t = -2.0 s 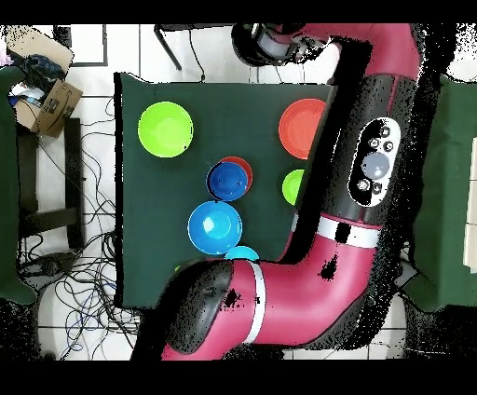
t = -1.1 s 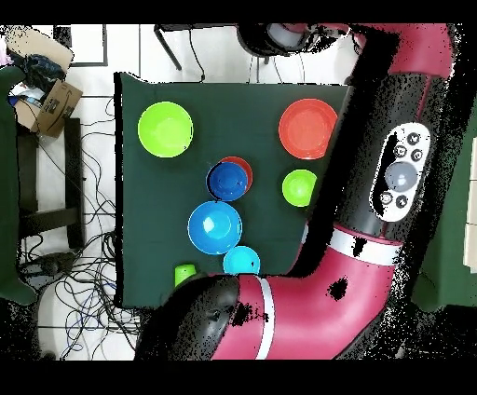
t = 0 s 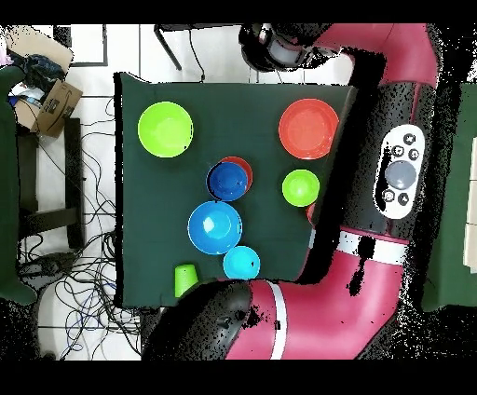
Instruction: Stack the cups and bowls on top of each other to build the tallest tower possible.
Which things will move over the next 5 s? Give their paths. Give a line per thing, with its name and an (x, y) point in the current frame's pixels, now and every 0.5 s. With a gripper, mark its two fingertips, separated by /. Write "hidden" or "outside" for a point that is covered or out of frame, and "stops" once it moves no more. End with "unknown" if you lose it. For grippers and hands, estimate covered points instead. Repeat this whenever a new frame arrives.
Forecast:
gripper: (274, 43)/(292, 52) (277, 55)/(294, 64) (280, 57)/(297, 66) (281, 58)/(297, 66) (281, 58)/(297, 66) (280, 58)/(297, 67) (277, 55)/(294, 63) (260, 43)/(277, 51) (226, 41)/(243, 49) (198, 57)/(213, 65) (201, 70)/(216, 78)

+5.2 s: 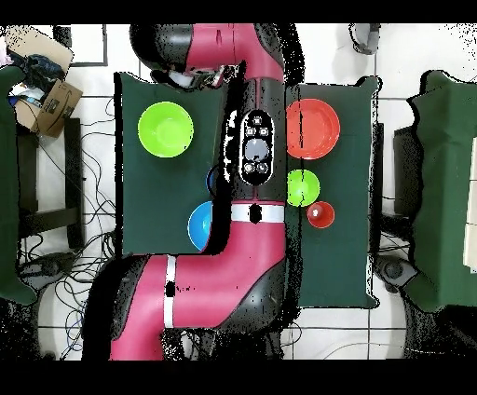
gripper: (205, 72)/(220, 79) (205, 72)/(220, 79) (190, 75)/(205, 83) (190, 91)/(205, 98) (196, 99)/(210, 106) (192, 109)/(206, 116) (192, 114)/(205, 121) (192, 113)/(205, 120) (192, 111)/(205, 118) (191, 116)/(204, 123) (192, 120)/(204, 127)

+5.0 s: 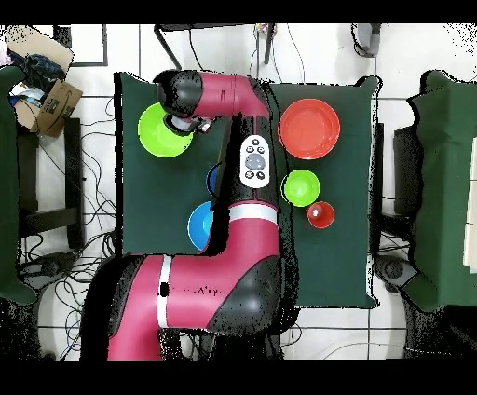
large green bowl: (165, 130) (165, 130) (165, 130) (165, 129) (166, 126) (167, 122) (167, 119) (160, 111) (146, 84) (155, 62) (181, 50)
gripper: (192, 120)/(204, 127) (192, 119)/(204, 126) (192, 119)/(204, 127) (191, 122)/(203, 130) (187, 131)/(199, 139) (189, 131)/(191, 132) (188, 130)/(188, 130) (182, 128)/(182, 128) (173, 101)/(173, 101) (170, 75)/(170, 75) (217, 72)/(217, 72)

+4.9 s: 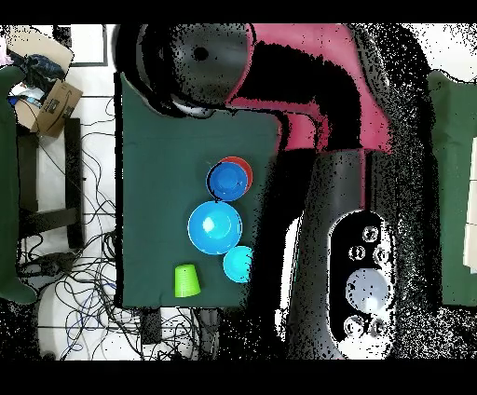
large green bowl: (167, 48) (229, 58) (251, 77) (257, 95) (260, 107) (256, 116) (245, 121) (234, 127) (226, 139) (222, 148) (217, 151)
gripper: (208, 72)/(208, 72) (268, 77)/(268, 77) (289, 105)/(289, 105) (288, 120)/(288, 120) (290, 127)/(290, 127) (287, 134)/(287, 134) (274, 136)/(274, 136) (260, 141)/(260, 141) (253, 153)/(253, 153) (247, 162)/(247, 162) (242, 162)/(242, 162)

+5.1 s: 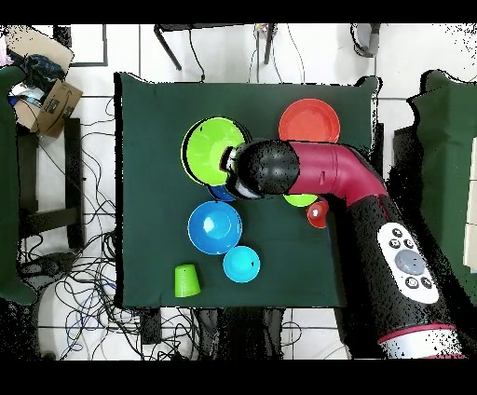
large green bowl: (216, 151) (215, 158) (217, 165) (215, 169) (216, 178) (218, 181) (216, 184) (215, 187) (216, 186) (219, 183) (218, 182)
gripper: (242, 163)/(242, 163) (240, 168)/(240, 168) (241, 174)/(241, 174) (240, 179)/(240, 179) (241, 186)/(241, 186) (241, 186)/(241, 186) (239, 189)/(239, 189) (238, 192)/(238, 192) (239, 189)/(239, 189) stops

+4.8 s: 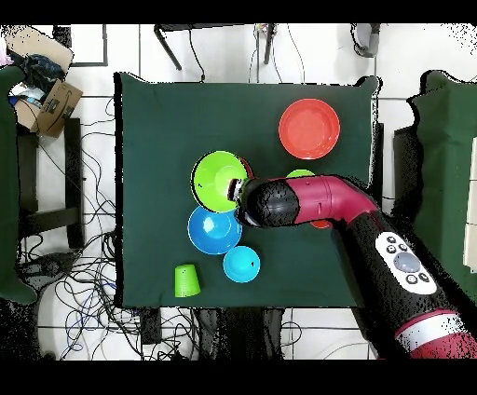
large green bowl: (221, 182) (214, 183) (212, 181) (217, 179) (219, 179) (218, 178) (220, 175) (221, 172) (222, 169) (224, 165) (227, 165)
gripper: (245, 187)/(245, 187) (237, 187)/(237, 187) (234, 186)/(234, 186) (240, 185)/(240, 185) (241, 185)/(241, 185) (241, 184)/(241, 184) (244, 180)/(244, 180) (244, 176)/(244, 176) (245, 174)/(245, 174) (248, 171)/(248, 171) (251, 169)/(251, 169)

